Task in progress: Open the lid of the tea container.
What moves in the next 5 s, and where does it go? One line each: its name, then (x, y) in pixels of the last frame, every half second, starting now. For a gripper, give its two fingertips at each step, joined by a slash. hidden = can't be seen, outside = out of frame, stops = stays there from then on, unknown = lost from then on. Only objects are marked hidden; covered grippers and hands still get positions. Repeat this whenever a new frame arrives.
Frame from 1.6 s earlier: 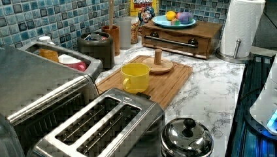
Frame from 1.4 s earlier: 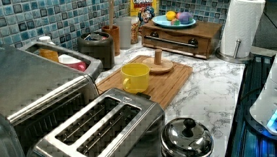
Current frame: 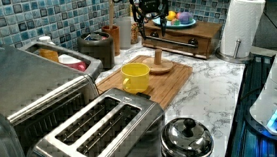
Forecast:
black robot gripper: (141, 37)/(163, 36) (142, 40)/(164, 39) (144, 43)/(165, 41) (145, 49)/(166, 47) (148, 57)/(168, 54) (149, 64)/(169, 60) (148, 65)/(166, 63) (149, 65)/(164, 63) (150, 64)/(161, 62) (150, 62)/(158, 61) (150, 62)/(158, 61)

